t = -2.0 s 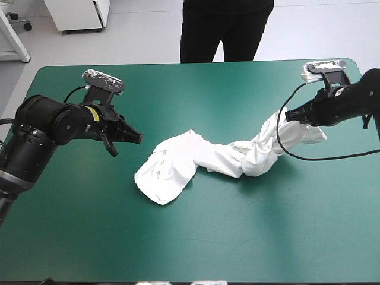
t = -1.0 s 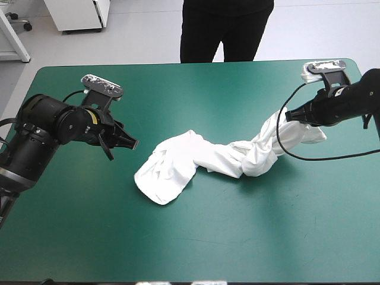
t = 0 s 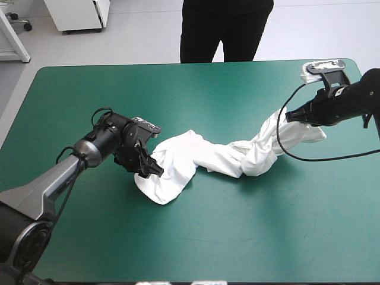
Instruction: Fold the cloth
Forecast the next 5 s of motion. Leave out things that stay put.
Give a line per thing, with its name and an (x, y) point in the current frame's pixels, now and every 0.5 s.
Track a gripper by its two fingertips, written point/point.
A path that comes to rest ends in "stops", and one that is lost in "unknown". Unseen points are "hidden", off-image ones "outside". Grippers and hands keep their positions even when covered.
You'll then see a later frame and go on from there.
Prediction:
white T-shirt: (222, 154) (222, 154) (227, 149) (191, 90) (178, 105) (173, 147) (200, 181) (204, 198) (201, 186) stops
left gripper: (138, 162)/(151, 166) (144, 170)/(147, 172) (140, 136)/(142, 139) (79, 67)/(81, 71) (36, 62)/(39, 67) (33, 111)/(36, 116) (100, 144)/(103, 148) (116, 158)/(118, 161) (134, 142)/(137, 145) (136, 140)/(139, 143) (121, 121)/(137, 126)
right gripper: (299, 113)/(300, 110) (299, 113)/(300, 110) (299, 110)/(300, 107) (326, 46)/(327, 40) (340, 35)/(342, 29) (305, 94)/(307, 88) (285, 139)/(287, 134) (284, 155)/(285, 152) (271, 140)/(272, 138) (268, 137)/(271, 135) (266, 109)/(282, 112)

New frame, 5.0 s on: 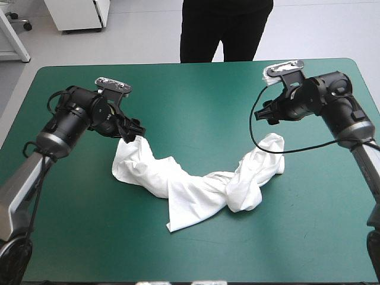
white T-shirt: (200, 183) (200, 183) (200, 183) (200, 183) (200, 183) (201, 183) (201, 181) (201, 164) (202, 136) (201, 115) (198, 139)
left gripper: (122, 120)/(138, 125) (104, 147)/(117, 151) (112, 166)/(126, 173) (120, 169)/(124, 172) (122, 169)/(125, 171) (122, 169)/(125, 171) (122, 169)/(125, 171) (105, 145)/(108, 148) (73, 101)/(76, 104) (46, 65)/(49, 70) (55, 89)/(57, 93)
right gripper: (265, 107)/(281, 110) (291, 137)/(306, 138) (285, 183)/(300, 178) (272, 190)/(287, 196) (258, 193)/(271, 199) (251, 190)/(260, 194) (247, 184)/(252, 187) (265, 153)/(268, 154) (304, 101)/(306, 98) (334, 59)/(337, 54) (317, 83)/(320, 78)

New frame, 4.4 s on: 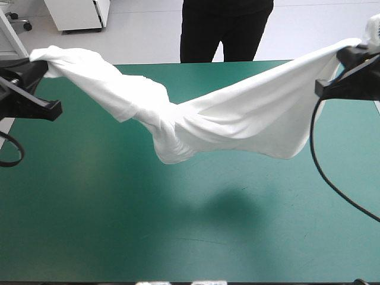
white T-shirt: (202, 112) (199, 136) (196, 161) (196, 176) (201, 177) (205, 178) stops
left gripper: (45, 62)/(47, 66) (54, 86)/(56, 90) (62, 109)/(64, 113) (79, 122)/(82, 125) (111, 116)/(113, 119) (133, 110)/(139, 113) (115, 103)/(133, 107) (96, 116)/(113, 121) (110, 152)/(127, 157) (124, 186)/(141, 191) (135, 185)/(138, 188)
right gripper: (337, 56)/(340, 50) (319, 80)/(322, 75) (301, 104)/(304, 99) (286, 120)/(289, 116) (274, 123)/(276, 120) (265, 119)/(271, 118) (277, 95)/(293, 98) (296, 107)/(312, 109) (296, 138)/(312, 140) (295, 169)/(312, 171) (281, 204)/(298, 207)

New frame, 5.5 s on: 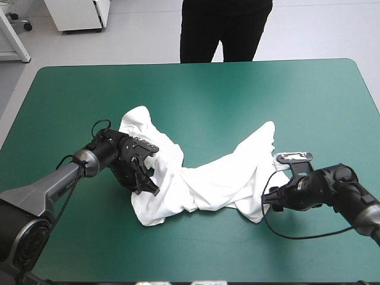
white T-shirt: (205, 176) (205, 176) (205, 176) (202, 169) (206, 143) (194, 129) (180, 190) (192, 203) (197, 206) (195, 188) (195, 178)
left gripper: (135, 185)/(138, 187) (135, 185)/(138, 187) (135, 185)/(138, 187) (127, 156)/(130, 159) (108, 96)/(110, 100) outside outside (106, 58)/(109, 62) (114, 64)/(117, 67) (120, 68)/(123, 70) (128, 74)/(131, 76)
right gripper: (271, 191)/(287, 195) (271, 187)/(282, 191) (269, 184)/(274, 187) (283, 151)/(285, 150) (312, 103)/(315, 99) outside outside (308, 134)/(310, 131) (292, 125)/(294, 122) (274, 101)/(276, 99) (272, 97)/(275, 96)

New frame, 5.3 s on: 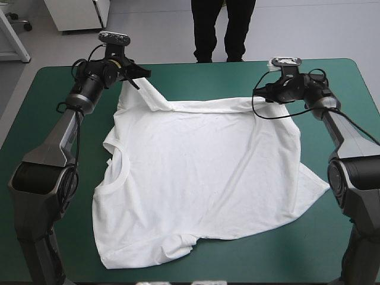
white T-shirt: (196, 172) (196, 172) (196, 172) (196, 172) (196, 172) (196, 172) (191, 171) (159, 168) (120, 161) (112, 159) (113, 159)
left gripper: (133, 77)/(136, 79) (121, 74)/(135, 70) (97, 102)/(112, 99) (96, 151)/(112, 152) (97, 177)/(114, 180) (100, 181)/(110, 184) (97, 182)/(100, 184) (55, 167)/(59, 169) (17, 136)/(20, 138) (21, 121)/(27, 122) (56, 109)/(72, 106)
right gripper: (271, 95)/(274, 94) (294, 68)/(304, 72) (298, 77)/(312, 80) (293, 135)/(307, 132) (297, 140)/(311, 136) (297, 140)/(311, 136) (297, 139)/(312, 135) (289, 138)/(304, 134) (266, 146)/(279, 144) (260, 150)/(273, 148) (262, 150)/(275, 150)

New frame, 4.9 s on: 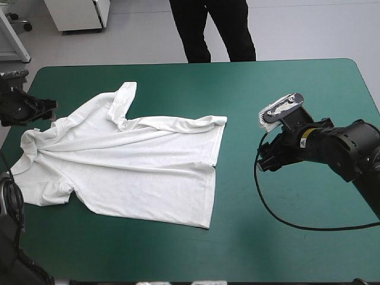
white T-shirt: (113, 159) (113, 159) (113, 159) (113, 159) (113, 159) (113, 159) (113, 159) (113, 159) (113, 159) (117, 154) (121, 149)
left gripper: (35, 107)/(50, 105) (113, 127)/(128, 122) (160, 198)/(172, 186) (170, 232)/(184, 223) (182, 229)/(193, 222) (194, 226)/(201, 221) (203, 224)/(207, 220) (203, 224)/(207, 221) (203, 222)/(205, 219) (190, 195)/(192, 193) (176, 169)/(179, 166)
right gripper: (260, 150)/(273, 148) (273, 149)/(287, 150) (304, 137)/(318, 140) (311, 128)/(326, 132) (287, 123)/(301, 128) (262, 118)/(275, 123) (241, 115)/(252, 120) (229, 117)/(236, 120) (219, 117)/(221, 119) (227, 104)/(230, 106) (236, 91)/(238, 94)

